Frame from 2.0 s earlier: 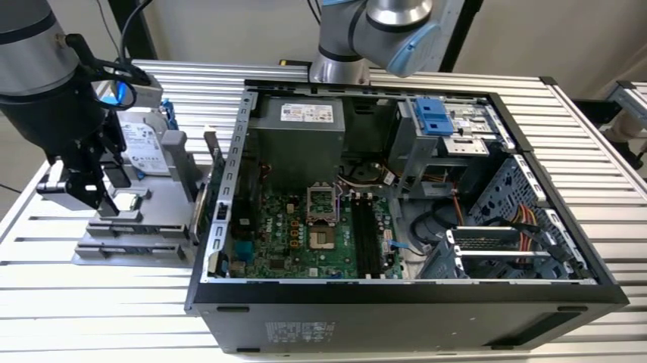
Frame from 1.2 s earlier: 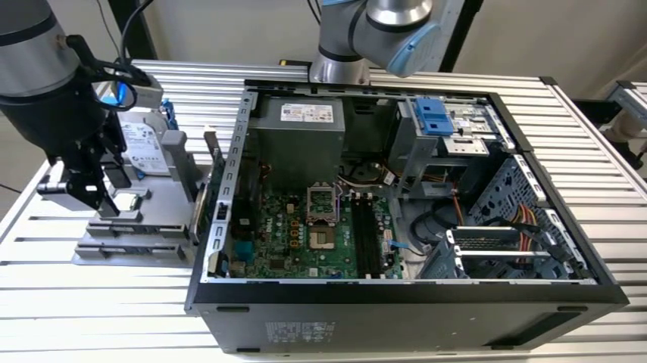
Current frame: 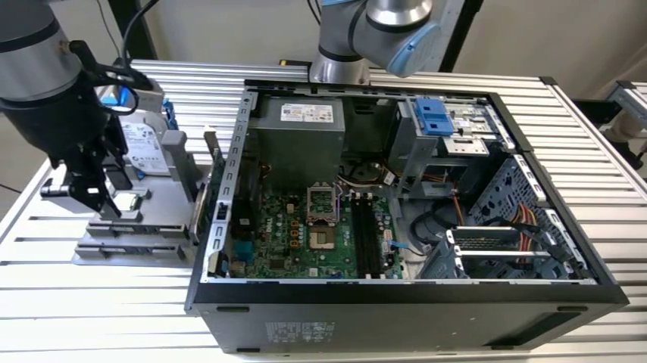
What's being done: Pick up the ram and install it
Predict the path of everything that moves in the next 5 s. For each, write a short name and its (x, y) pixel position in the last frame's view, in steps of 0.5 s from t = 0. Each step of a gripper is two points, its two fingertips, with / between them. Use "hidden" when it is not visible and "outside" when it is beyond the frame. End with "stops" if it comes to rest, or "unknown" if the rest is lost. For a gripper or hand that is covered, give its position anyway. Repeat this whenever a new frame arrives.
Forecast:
gripper: (124, 173)/(103, 224) (125, 174)/(104, 225) (125, 177)/(104, 228) (124, 181)/(103, 233) stops

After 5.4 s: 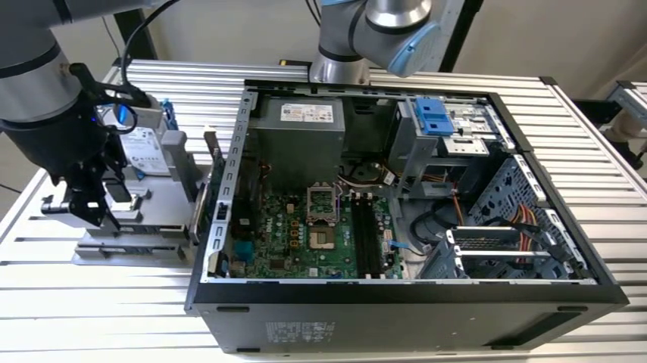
gripper: (124, 185)/(103, 237) (124, 186)/(103, 238) (124, 189)/(104, 241) (124, 192)/(104, 244) (124, 194)/(103, 246) (124, 196)/(103, 248) (124, 197)/(103, 250) (124, 200)/(103, 253) (123, 204)/(102, 258) (124, 207)/(103, 261) (125, 210)/(105, 264)

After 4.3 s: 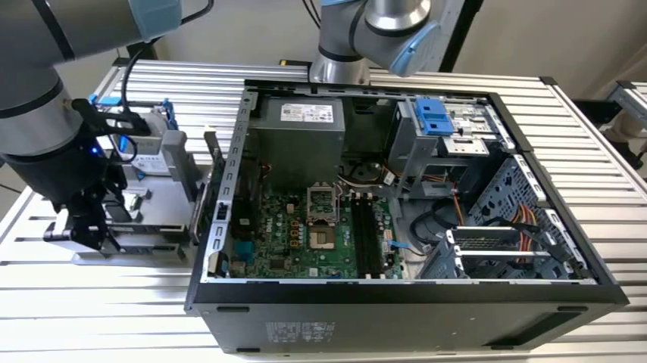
gripper: (123, 206)/(103, 260) (125, 209)/(104, 263) (127, 213)/(107, 266) (128, 216)/(109, 269) (130, 219)/(112, 272) stops

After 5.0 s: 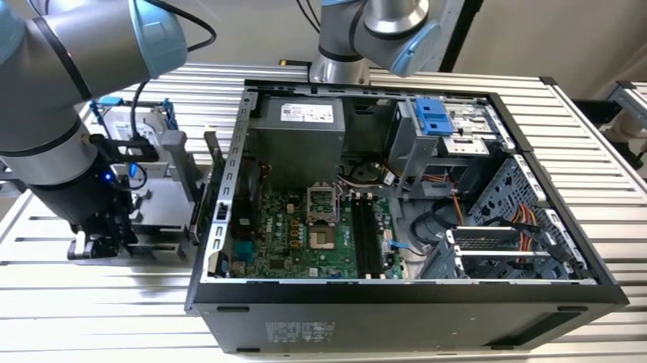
RAM stick: (128, 250) (128, 249) (127, 249) (127, 248) (126, 247) (126, 247) (126, 247) (126, 246) (126, 244) (124, 240) (123, 237)
gripper: (132, 221)/(113, 273) (132, 220)/(114, 272) (127, 249)/(127, 249) (127, 249)/(127, 249) (127, 249)/(127, 249) (127, 249)/(127, 249) (127, 249)/(127, 249) (127, 248)/(127, 248) (125, 246)/(125, 246) (123, 242)/(123, 242) (120, 239)/(120, 239)

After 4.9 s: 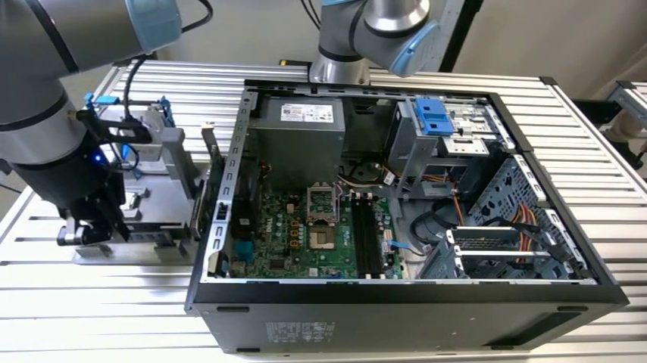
RAM stick: (123, 238) (121, 234) (119, 231) (118, 230) (117, 228) (116, 227) (115, 225) (113, 223) (111, 221) (110, 218) (109, 216)
gripper: (121, 240)/(121, 240) (118, 236)/(118, 236) (115, 232)/(115, 232) (113, 230)/(113, 230) (112, 228)/(112, 228) (111, 227)/(111, 227) (110, 225)/(110, 225) (109, 223)/(109, 223) (107, 221)/(107, 221) (105, 218)/(105, 218) (103, 216)/(103, 216)

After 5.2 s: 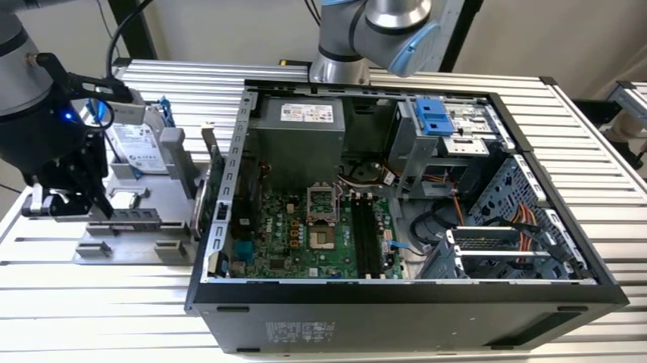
RAM stick: (108, 216) (106, 214) (104, 211) (102, 209) (100, 206) (97, 203) (96, 201) (94, 198) (91, 195) (88, 193) (85, 189)
gripper: (103, 216)/(103, 216) (102, 214)/(102, 214) (100, 211)/(100, 211) (98, 209)/(98, 209) (96, 206)/(96, 206) (94, 203)/(94, 203) (92, 201)/(92, 201) (90, 198)/(90, 198) (88, 195)/(88, 195) (86, 192)/(86, 192) (83, 189)/(83, 189)

